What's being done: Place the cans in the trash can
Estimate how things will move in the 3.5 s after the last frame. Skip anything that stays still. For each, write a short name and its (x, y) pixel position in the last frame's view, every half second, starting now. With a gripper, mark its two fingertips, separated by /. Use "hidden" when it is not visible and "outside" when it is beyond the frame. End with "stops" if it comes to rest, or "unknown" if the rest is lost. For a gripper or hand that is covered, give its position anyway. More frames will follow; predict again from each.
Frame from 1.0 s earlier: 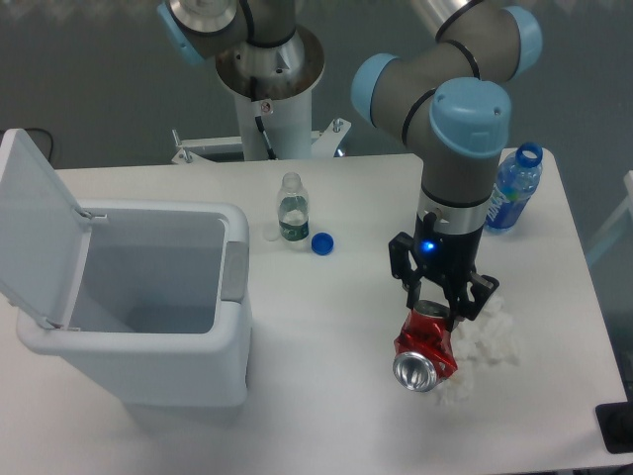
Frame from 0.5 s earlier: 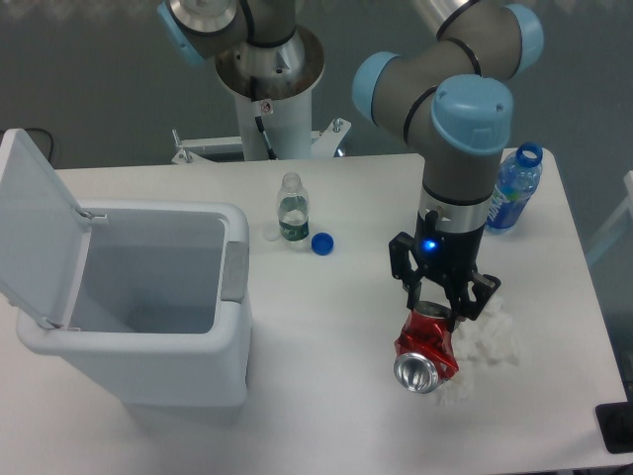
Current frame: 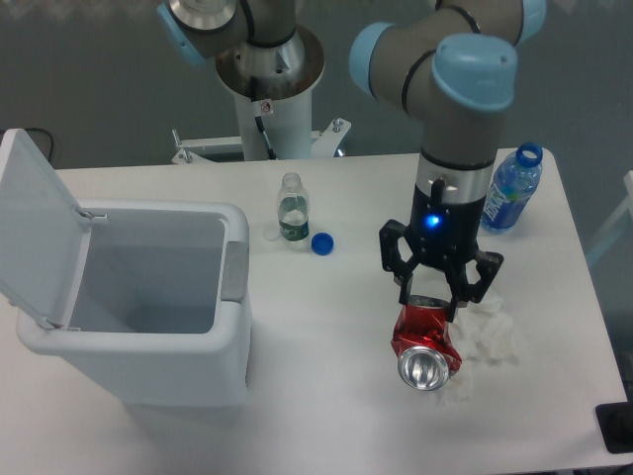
crushed red can: (425, 343) (405, 327) (303, 296) (209, 273) (146, 261) (146, 264) (154, 271) (191, 327)
gripper: (439, 313)/(417, 305) (419, 295)/(392, 289) (321, 261)/(292, 254) (202, 234)/(173, 223) (171, 235)/(141, 222) (173, 238)/(144, 225) (180, 242)/(140, 223) (204, 237)/(137, 208)

